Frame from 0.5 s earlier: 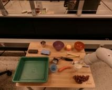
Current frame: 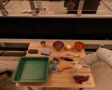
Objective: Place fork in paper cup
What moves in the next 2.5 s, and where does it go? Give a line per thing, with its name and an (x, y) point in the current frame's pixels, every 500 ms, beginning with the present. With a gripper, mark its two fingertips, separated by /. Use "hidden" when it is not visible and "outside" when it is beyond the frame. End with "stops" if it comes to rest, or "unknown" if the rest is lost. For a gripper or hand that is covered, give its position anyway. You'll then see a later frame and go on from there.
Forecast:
robot's right gripper: (79, 63)/(79, 62) (79, 63)/(79, 62) (79, 63)/(79, 63) (80, 67)/(79, 60) (81, 69)/(78, 57) (80, 69)/(78, 57)

